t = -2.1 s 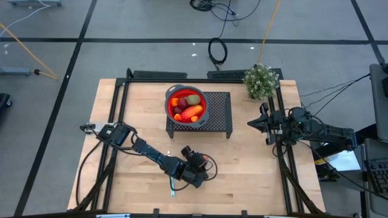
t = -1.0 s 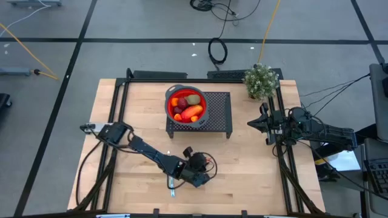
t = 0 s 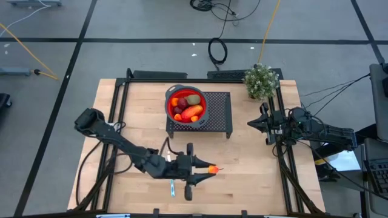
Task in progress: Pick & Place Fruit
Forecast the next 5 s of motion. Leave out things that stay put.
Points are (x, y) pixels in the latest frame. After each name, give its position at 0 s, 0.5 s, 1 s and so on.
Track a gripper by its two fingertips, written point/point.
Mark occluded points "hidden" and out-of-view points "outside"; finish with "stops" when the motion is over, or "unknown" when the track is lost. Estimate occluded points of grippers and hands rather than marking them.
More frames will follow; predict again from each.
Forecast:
small orange-red pear: (213, 170) (205, 185) (199, 192) (212, 160) (198, 127) (181, 101) hidden hidden hidden hidden (181, 113)
robot's left gripper: (215, 167)/(216, 174) (209, 183)/(206, 191) (203, 191)/(200, 199) (216, 156)/(217, 161) (209, 134)/(211, 139) (197, 109)/(199, 113) (191, 108)/(193, 112) (186, 112)/(188, 116) (187, 109)/(189, 113) (186, 106)/(190, 113) (184, 102)/(189, 109)

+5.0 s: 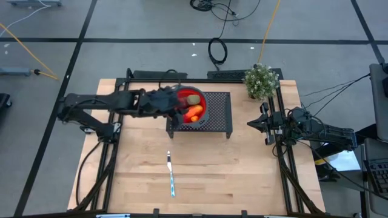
table knife with blue handle: (171, 174) (171, 174) (171, 174) (171, 174) (171, 174) (171, 174) (171, 174) (171, 174) (171, 173) (173, 171) (184, 170)
robot's left gripper: (184, 102)/(189, 109) (182, 139)/(185, 142) (178, 166)/(179, 167) (174, 186)/(175, 186) (174, 192)/(175, 192) (170, 191)/(178, 192) (168, 191)/(179, 192) (169, 192)/(175, 192) (171, 190)/(172, 190) (170, 190)/(171, 190) (173, 186)/(174, 186)

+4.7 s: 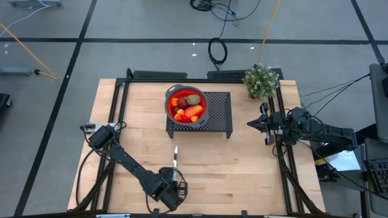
table knife with blue handle: (175, 170) (190, 170) (206, 172) (223, 175) (234, 171) (234, 153) (234, 136) (230, 126) (226, 119) (223, 115) (227, 113)
robot's left gripper: (172, 186)/(173, 187) (177, 187)/(178, 187) (202, 192)/(203, 193) (222, 191)/(223, 192) (231, 191)/(230, 192) (233, 181)/(233, 182) (231, 157)/(232, 159) (227, 140)/(228, 142) (222, 129)/(223, 131) (216, 118)/(218, 120) (217, 115)/(219, 117)
robot's right gripper: (247, 123)/(247, 123) (247, 123)/(247, 123) (247, 123)/(247, 123) (248, 127)/(248, 127) (250, 131)/(250, 131) (250, 132)/(250, 132) (249, 132)/(249, 132) (252, 128)/(250, 126) (243, 130)/(240, 123) (230, 121)/(230, 112) (219, 119)/(220, 110)

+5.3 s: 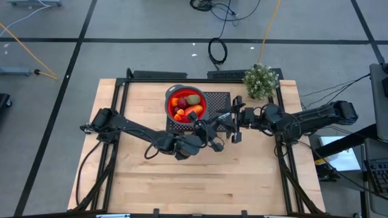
robot's left gripper: (219, 116)/(220, 118) (217, 116)/(219, 118) (214, 120)/(216, 122) (201, 122)/(203, 123) (197, 125)/(199, 126) (191, 123)/(193, 125) (171, 113)/(173, 115) (162, 110)/(163, 112) (155, 108)/(157, 110) (152, 110)/(153, 112) (153, 115)/(154, 117)
robot's right gripper: (215, 119)/(216, 111) (216, 113)/(217, 111) (216, 114)/(216, 113) (217, 115)/(217, 114) (219, 130)/(219, 129) (221, 125)/(221, 124) (220, 127)/(221, 127) (221, 130)/(221, 129) (220, 129)/(220, 128) (220, 128)/(220, 128) (215, 126)/(215, 126)

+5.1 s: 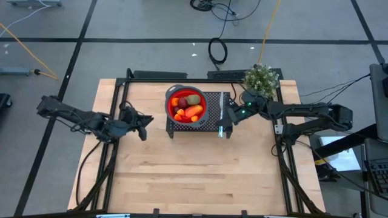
table knife with blue handle: (221, 114) (229, 112) (228, 111) (228, 111) (227, 110) (221, 115) (216, 118) stops
robot's left gripper: (153, 116)/(154, 118) (155, 122)/(156, 123) (156, 122)/(157, 124) (157, 122)/(157, 123) (157, 122)/(158, 124) (157, 123)/(158, 124) (157, 123)/(158, 124) (158, 123)/(159, 124) (158, 120)/(159, 121) stops
robot's right gripper: (215, 125)/(215, 125) (222, 123)/(223, 123) (222, 123)/(222, 123) (221, 123)/(221, 123) (221, 121)/(221, 121) (221, 120)/(222, 120) (220, 118)/(222, 118) (222, 114)/(222, 114) (232, 134)/(232, 134) (230, 139)/(230, 139) (226, 136)/(226, 136)

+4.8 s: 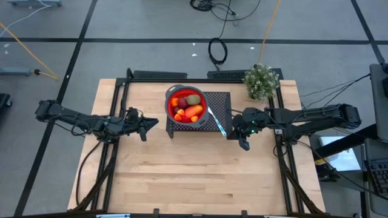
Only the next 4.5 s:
robot's right gripper: (227, 139)/(227, 139) (224, 136)/(224, 136) (220, 135)/(220, 135) (217, 135)/(217, 135) (220, 134)/(220, 134) (225, 126)/(225, 124) (218, 124)/(218, 123) (218, 126)/(218, 126) (218, 125)/(218, 125) (214, 124)/(217, 123)

